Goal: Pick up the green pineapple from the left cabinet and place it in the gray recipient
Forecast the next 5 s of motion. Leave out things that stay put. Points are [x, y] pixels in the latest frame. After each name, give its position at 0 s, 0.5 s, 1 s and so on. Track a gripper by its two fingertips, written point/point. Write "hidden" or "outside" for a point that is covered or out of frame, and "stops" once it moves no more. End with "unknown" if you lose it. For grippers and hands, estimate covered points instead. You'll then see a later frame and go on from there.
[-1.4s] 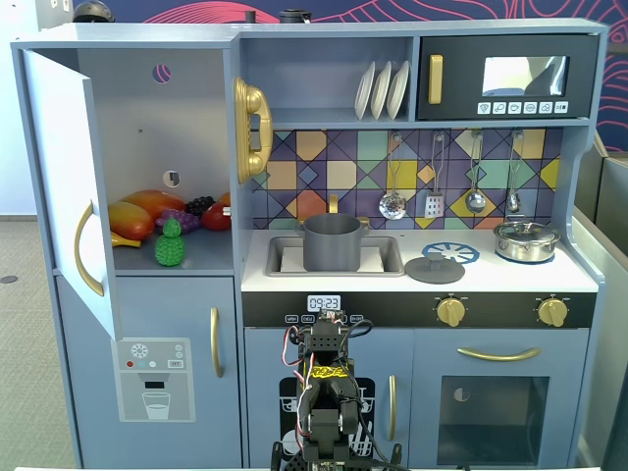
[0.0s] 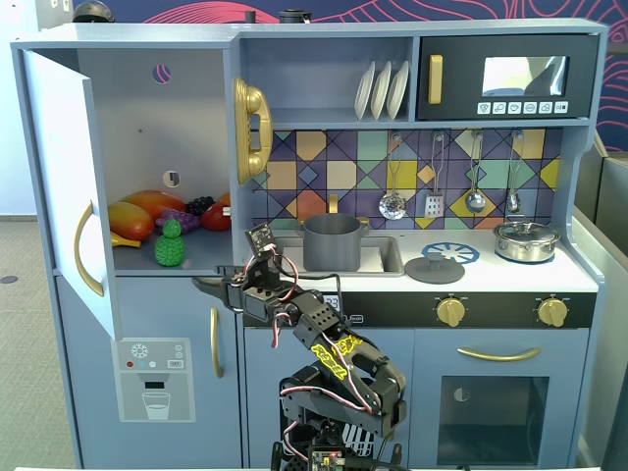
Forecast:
green toy pineapple: [170, 245] [170, 245] [170, 245] [170, 245] [170, 245] [170, 245] [164, 243] [187, 228] [258, 195] [302, 174] hidden
black robot gripper: [192, 280]/[197, 278] [180, 274]/[185, 272] [167, 268]/[173, 266] [157, 261]/[170, 258] [150, 255]/[180, 249] [143, 252]/[182, 245] [140, 248]/[176, 242] [168, 233]/[199, 228] [240, 198]/[270, 195] [289, 174]/[320, 178] [297, 185]/[333, 189]

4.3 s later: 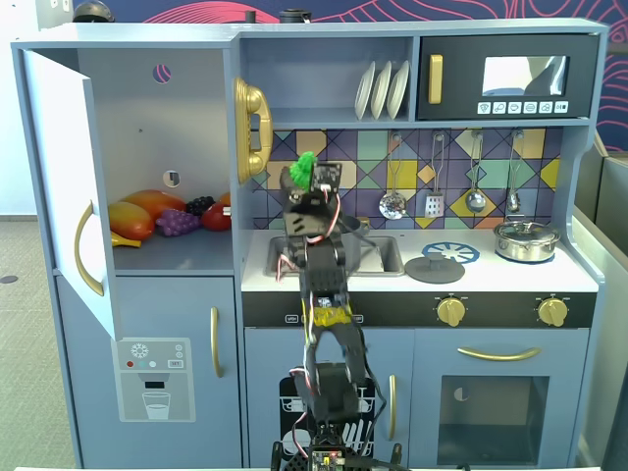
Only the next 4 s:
green toy pineapple: [302, 174] hidden hidden hidden hidden [331, 244] stops
black robot gripper: [286, 169]/[314, 174] [294, 181]/[328, 184] [302, 193]/[342, 195] [310, 221]/[343, 222] [318, 259]/[335, 260] [323, 308]/[329, 308] [323, 345]/[328, 345] stops

